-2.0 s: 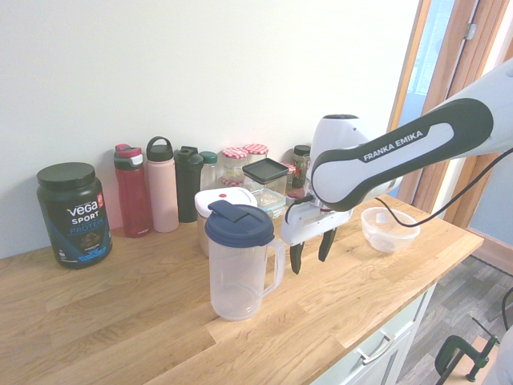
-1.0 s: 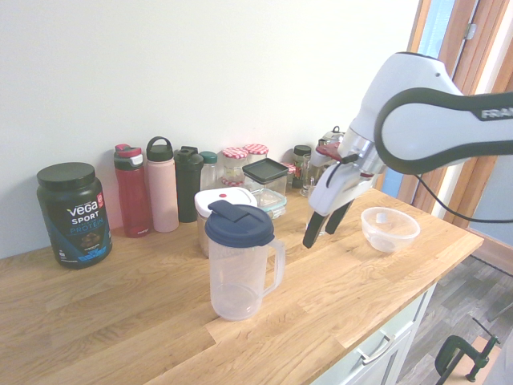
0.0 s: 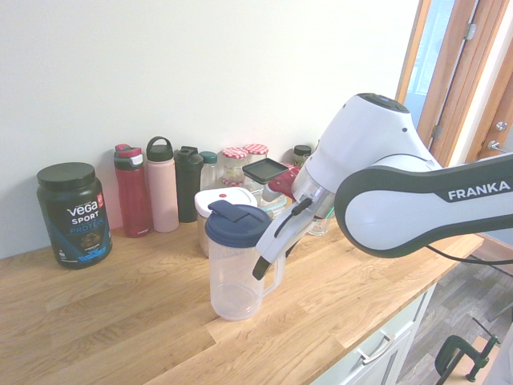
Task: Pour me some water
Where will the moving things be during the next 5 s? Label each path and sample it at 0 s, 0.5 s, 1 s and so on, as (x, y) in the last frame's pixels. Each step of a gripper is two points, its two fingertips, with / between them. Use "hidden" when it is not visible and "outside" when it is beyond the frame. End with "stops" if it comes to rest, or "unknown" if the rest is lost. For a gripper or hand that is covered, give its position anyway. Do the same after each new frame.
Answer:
clear pitcher with blue lid: (240, 260) (240, 260) (240, 260) (245, 257) (268, 241) (337, 205) (372, 167) (373, 163) (374, 159) (374, 163) (374, 169)
robot gripper: (256, 278)/(284, 257) (259, 274)/(279, 258) (262, 269)/(274, 260) (270, 262)/(275, 257) (296, 245)/(301, 240) (369, 202)/(372, 199) (402, 159)/(403, 156) (398, 152)/(398, 150) (395, 145)/(393, 143) (392, 148)/(390, 145) (389, 155)/(387, 152)

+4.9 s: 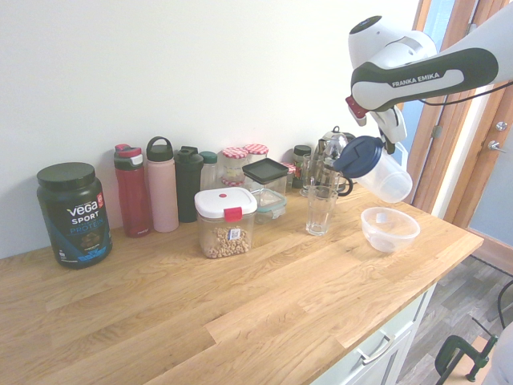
clear pitcher with blue lid: (374, 168) (371, 170) (368, 172) (369, 173) (378, 163) (360, 174) (302, 207) (261, 235) (234, 258) (224, 259) (223, 258)
robot gripper: (390, 154)/(388, 151) (386, 157)/(383, 153) (381, 159)/(379, 156) (382, 160)/(380, 157) (399, 149)/(397, 146) (388, 164)/(390, 161) (327, 206)/(332, 203) (284, 242)/(290, 238) (256, 268)/(262, 263) (245, 270)/(252, 265) (262, 270)/(276, 259)

